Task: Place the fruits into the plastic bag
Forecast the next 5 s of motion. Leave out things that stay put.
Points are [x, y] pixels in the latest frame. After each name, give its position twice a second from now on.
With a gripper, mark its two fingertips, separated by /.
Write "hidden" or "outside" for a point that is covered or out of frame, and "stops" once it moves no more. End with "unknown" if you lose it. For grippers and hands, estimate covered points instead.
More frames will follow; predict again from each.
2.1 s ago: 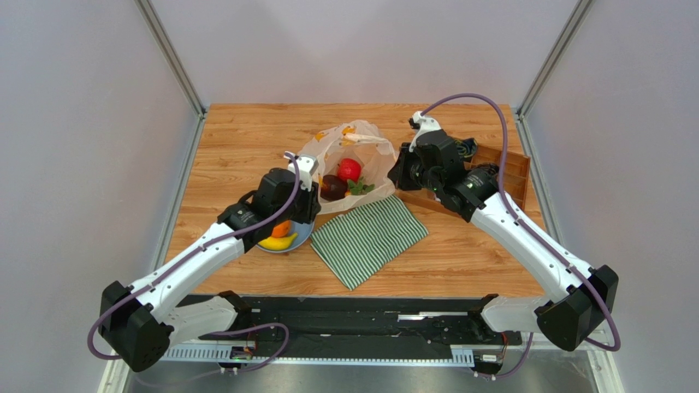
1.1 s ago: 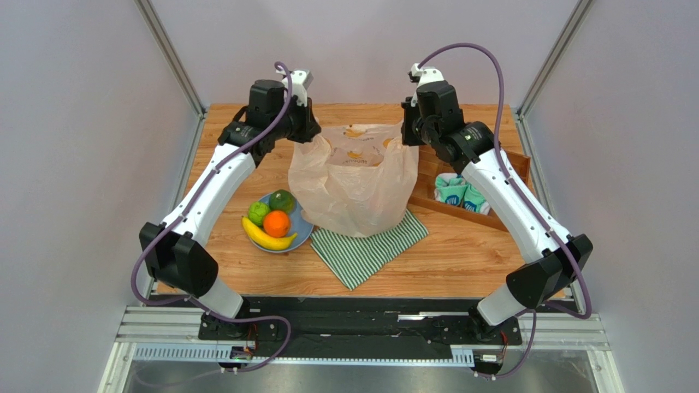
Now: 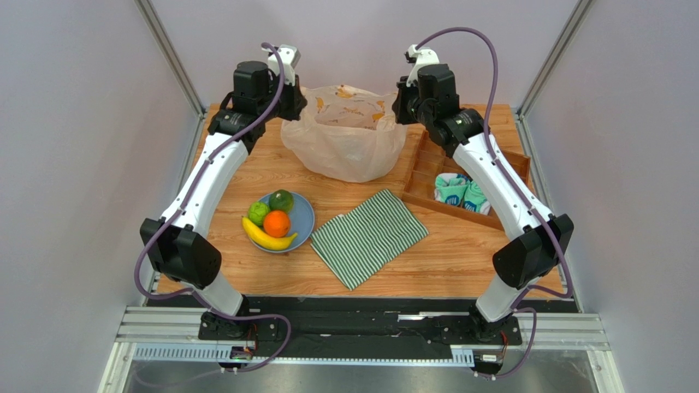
translucent plastic bag: [344, 133] [349, 140] [346, 143] [348, 145] stops
orange: [277, 224] [277, 224] [277, 224] [277, 224] [277, 224] [279, 225] [282, 224] [280, 217] [302, 187] [354, 141] [342, 137]
robot's left gripper: [305, 101]/[306, 101] [278, 120]/[307, 128] [250, 180]/[280, 180] [256, 200]/[284, 198] [260, 219]/[286, 213] [264, 223]/[288, 217] [268, 223]/[290, 218] [265, 216]/[287, 212] [276, 183]/[300, 186] [346, 130]/[371, 141] [329, 130]/[352, 138]
robot's right gripper: [396, 106]/[396, 106] [392, 122]/[392, 122] [389, 140]/[389, 140] [387, 153]/[387, 153] stops

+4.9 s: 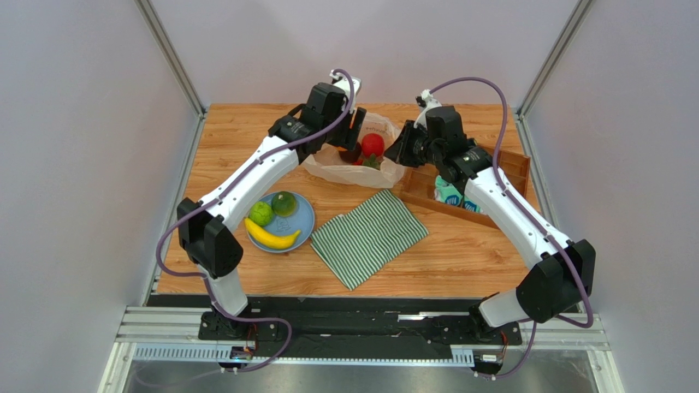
orange: [344, 134] [331, 150] [341, 160] stops
robot's left gripper: [333, 128]/[356, 137] [323, 141]/[345, 149] [322, 143]/[348, 153] [331, 146]/[356, 157] [328, 127]/[352, 148] [234, 156]/[263, 150] [246, 177]/[274, 172] [260, 186]/[287, 185] [269, 194]/[295, 194] [271, 201]/[297, 200] [273, 202]/[295, 202]

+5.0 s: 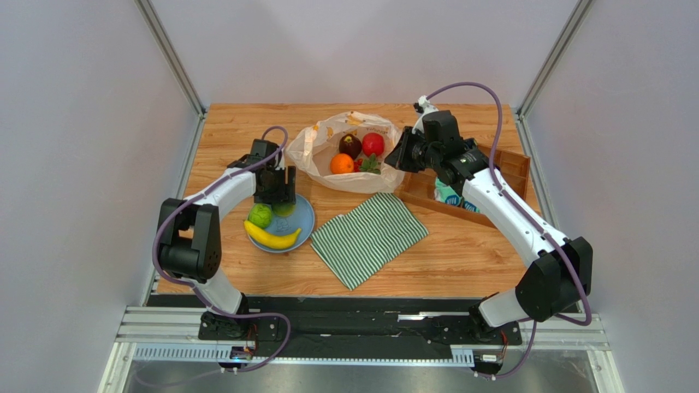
dark green mango: [283, 204] [284, 193] [260, 175] [307, 146] [349, 148] [343, 162] [338, 178] [336, 183] stops
robot's left gripper: [273, 202]/[295, 202] [274, 192]/[296, 191] [249, 175]/[272, 171] [278, 138]/[302, 143] [342, 148]/[364, 159] [323, 145]/[347, 154] [322, 155]/[348, 164] [325, 158]/[351, 168] [345, 151]/[366, 166] [305, 123]/[331, 136] [248, 152]/[275, 148]

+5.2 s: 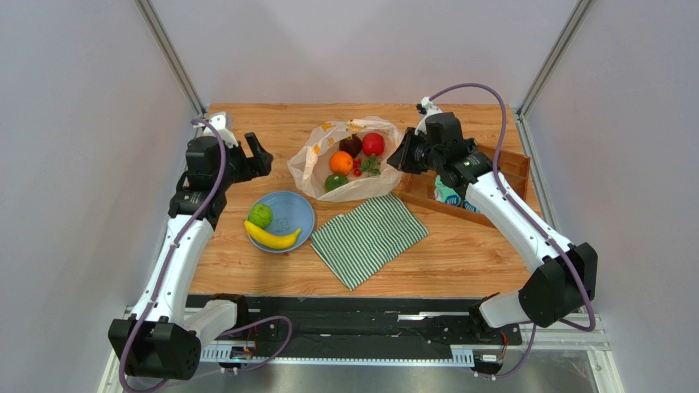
light green apple: [260, 216] [260, 216] [260, 216] [260, 216] [261, 216] [263, 216] [261, 197] [294, 172] [339, 164] [355, 167] [347, 167]
robot's left gripper: [243, 162]/[271, 156] [241, 184]/[268, 177] [247, 199]/[274, 193] [248, 210]/[274, 204] [250, 214]/[272, 209] [253, 213]/[273, 208] [251, 198]/[271, 193] [264, 160]/[285, 159] [350, 150]/[371, 161] [344, 157]/[365, 166] [339, 157]/[359, 165]

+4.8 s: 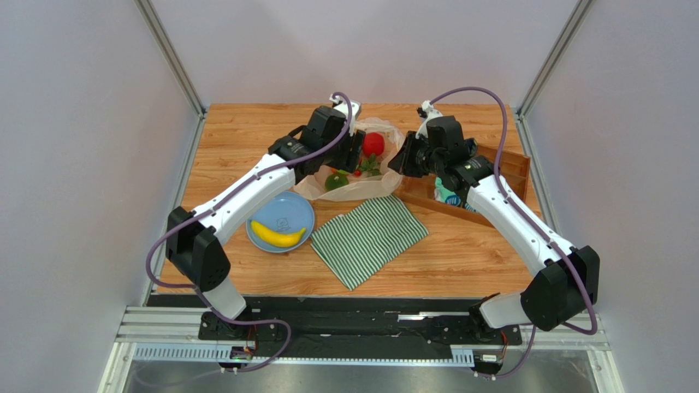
light green apple: [346, 160] [349, 177] [357, 184] [358, 189] stops
robot's left gripper: [338, 154]/[359, 161] [338, 158]/[362, 168] [340, 157]/[366, 168] [334, 125]/[362, 141] [262, 139]/[293, 136] [234, 200]/[262, 188] [244, 228]/[270, 215] [252, 227]/[276, 213] [253, 233]/[277, 219] [260, 231]/[282, 219] [269, 223]/[278, 218]

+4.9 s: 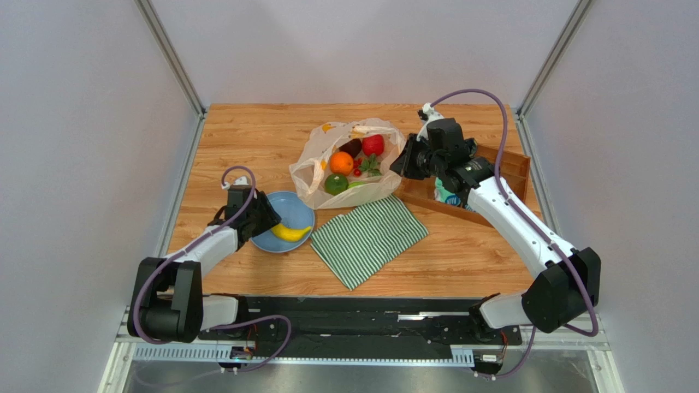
yellow banana: [283, 228] [281, 224] [280, 198] [324, 178] [353, 173] [356, 174] [347, 168] [343, 166] [336, 173] [330, 179] [326, 189]
robot's left gripper: [268, 224]/[280, 218] [267, 222]/[277, 217] [266, 187]/[276, 184] [307, 155]/[318, 158] [354, 151]/[364, 154] [355, 170]/[365, 172] [340, 154]/[350, 156] [330, 146]/[341, 147] [328, 156]/[345, 157] [331, 154]/[353, 159] [337, 138]/[357, 152]

